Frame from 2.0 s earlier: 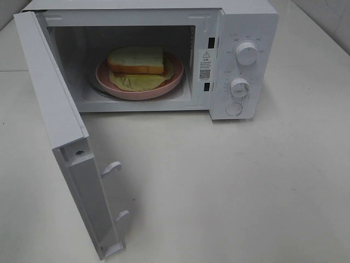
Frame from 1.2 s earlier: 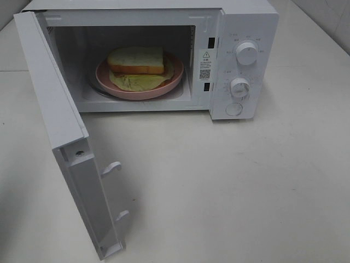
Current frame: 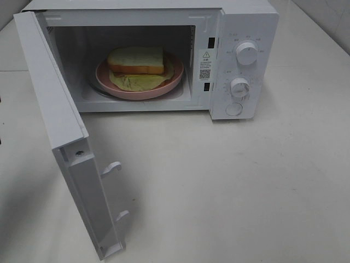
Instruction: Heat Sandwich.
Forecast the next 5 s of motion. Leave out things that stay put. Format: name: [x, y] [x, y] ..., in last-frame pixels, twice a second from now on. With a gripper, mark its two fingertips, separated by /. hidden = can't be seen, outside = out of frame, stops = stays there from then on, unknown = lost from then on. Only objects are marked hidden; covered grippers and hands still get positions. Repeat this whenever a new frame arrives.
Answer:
white microwave door: [68, 130] [68, 130] [96, 110] [120, 89] [125, 76] [126, 70] [126, 68] stops
left gripper: outside [30, 98]/[32, 105] [75, 89]/[78, 96] [119, 79]/[122, 85] [149, 65]/[153, 70] [171, 56]/[175, 60] [182, 52]/[186, 56] [186, 52]/[191, 55] [188, 53]/[192, 56] [186, 54]/[190, 57] [171, 70]/[175, 73]

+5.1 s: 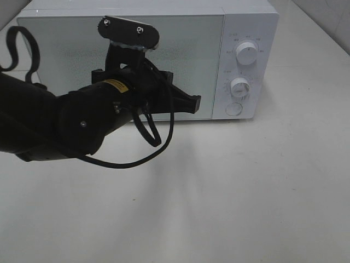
left gripper: [168, 73]/[172, 77] [195, 125]/[199, 130] [148, 138]/[151, 144] [43, 126]/[43, 133] outside outside outside outside outside outside outside

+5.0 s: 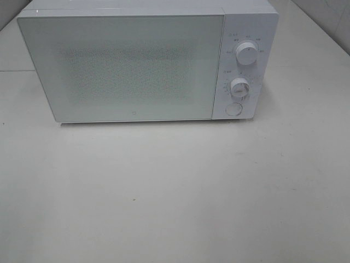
right gripper: outside outside outside outside outside [342, 50]/[348, 37] [337, 75]/[347, 49] [297, 91]/[322, 81] [256, 107]/[298, 113] [248, 102]/[288, 107] [232, 97]/[271, 100]

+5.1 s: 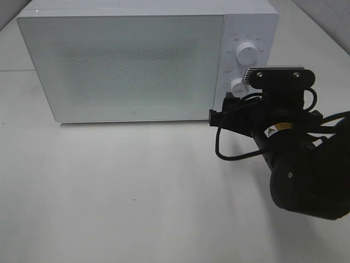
right gripper: [229, 95]/[268, 99] [225, 81]/[261, 84] [218, 84]/[255, 86] [228, 86]/[250, 87] [231, 86]/[249, 88] [232, 84]/[248, 90] [233, 81]/[247, 93] [239, 78]/[240, 96] [243, 79]/[237, 96] [242, 79]/[238, 97] [241, 80]/[242, 100]

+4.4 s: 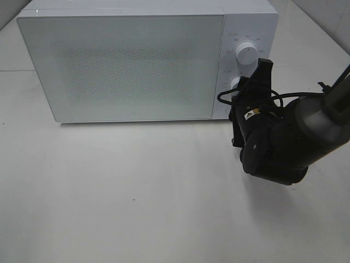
right gripper: [243, 79]/[237, 96] [241, 80]/[241, 99] [240, 81]/[246, 102] [238, 83]/[250, 105] [241, 99]/[251, 117] [244, 115]/[252, 129] [248, 130]/[253, 141] [293, 135]/[299, 151] outside outside outside

